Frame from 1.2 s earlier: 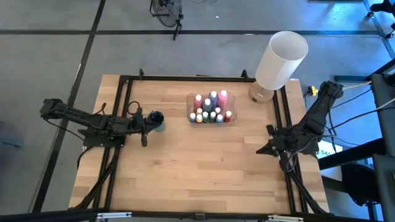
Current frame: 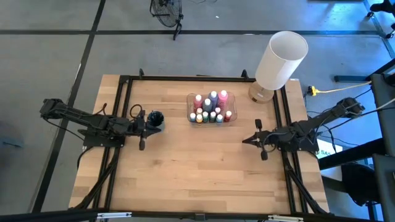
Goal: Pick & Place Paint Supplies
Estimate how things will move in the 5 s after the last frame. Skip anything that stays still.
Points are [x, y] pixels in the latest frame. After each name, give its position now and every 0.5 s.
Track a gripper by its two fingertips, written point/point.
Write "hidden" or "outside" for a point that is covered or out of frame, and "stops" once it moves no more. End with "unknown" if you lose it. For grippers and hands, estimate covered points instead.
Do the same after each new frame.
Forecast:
robot's right gripper: [242, 142]/[242, 142] [243, 140]/[243, 140] [246, 138]/[246, 138] [247, 138]/[247, 138] [247, 138]/[247, 138] [247, 139]/[247, 139] [247, 139]/[247, 139] [247, 139]/[247, 139] [247, 139]/[247, 139] [247, 139]/[247, 139] [252, 134]/[252, 134]

